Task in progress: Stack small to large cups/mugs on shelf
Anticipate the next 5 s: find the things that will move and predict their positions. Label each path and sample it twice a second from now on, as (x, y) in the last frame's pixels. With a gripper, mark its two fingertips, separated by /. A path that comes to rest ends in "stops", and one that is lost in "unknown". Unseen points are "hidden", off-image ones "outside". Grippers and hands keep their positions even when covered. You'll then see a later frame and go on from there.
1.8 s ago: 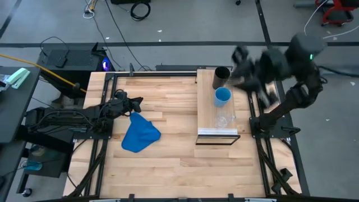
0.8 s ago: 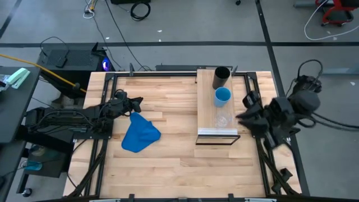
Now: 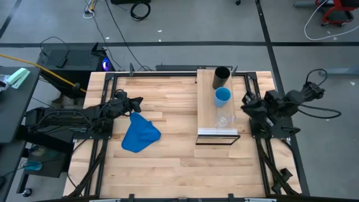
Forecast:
robot's left gripper: (141, 97)/(143, 97) (141, 97)/(143, 97) (141, 97)/(143, 97) (141, 97)/(143, 97) (141, 97)/(143, 97) (141, 97)/(143, 97) (141, 97)/(143, 97) (141, 97)/(143, 97) (141, 97)/(143, 97) (141, 97)/(143, 97) (139, 88)/(140, 89)
robot's right gripper: (243, 109)/(241, 106) (252, 139)/(248, 136) (251, 142)/(248, 139) (253, 133)/(250, 130) (248, 140)/(245, 137) (247, 151)/(244, 148) (243, 154)/(241, 151) stops

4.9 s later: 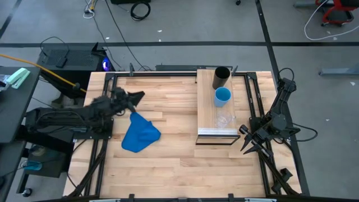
robot's left gripper: (143, 92)/(144, 93) (121, 79)/(122, 81) (110, 79)/(111, 81) (123, 87)/(123, 89) (132, 94)/(134, 96) (134, 96)/(136, 99) stops

